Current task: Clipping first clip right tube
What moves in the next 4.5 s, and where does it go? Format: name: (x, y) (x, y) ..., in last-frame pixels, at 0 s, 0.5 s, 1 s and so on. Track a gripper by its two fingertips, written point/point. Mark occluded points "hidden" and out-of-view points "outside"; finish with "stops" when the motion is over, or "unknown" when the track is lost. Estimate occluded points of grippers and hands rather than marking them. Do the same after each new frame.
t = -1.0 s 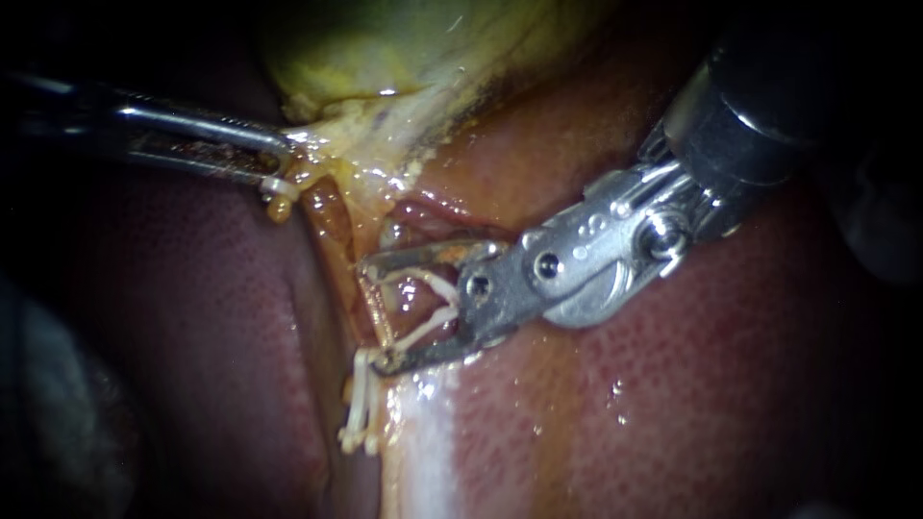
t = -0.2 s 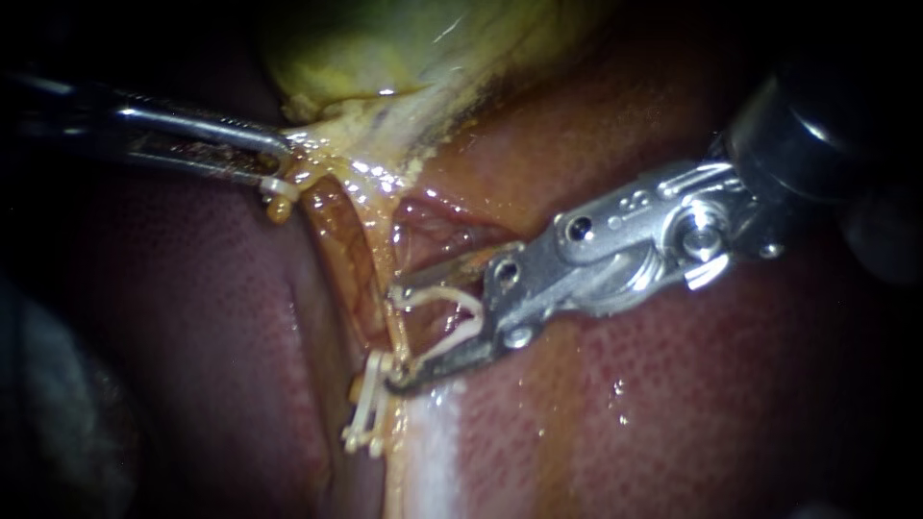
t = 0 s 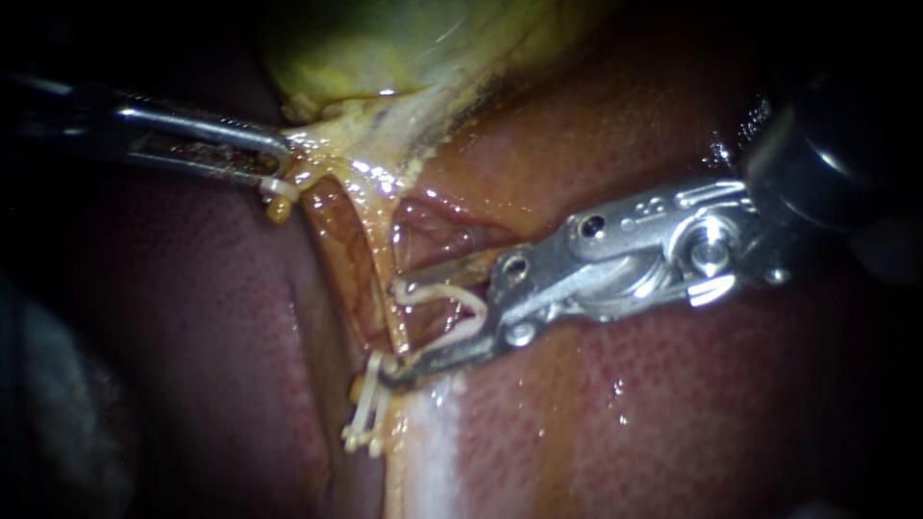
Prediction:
white surgical clip: (444, 323) (482, 324) (430, 330) (397, 345) (374, 359) (364, 369) (355, 379) (348, 375) (344, 365) (346, 365)
thin orange tissue tube: (395, 326) (397, 326) (394, 326) (390, 326) (384, 326) (374, 327) (363, 329) stops
right gripper: (394, 287)/(385, 379) (438, 296)/(421, 376) (399, 303)/(365, 375) (361, 321)/(335, 387) (331, 337)/(312, 399) (316, 349)/(300, 414) (300, 362)/(287, 428) (289, 369)/(288, 406) (286, 365)/(289, 385) (288, 365)/(291, 385)

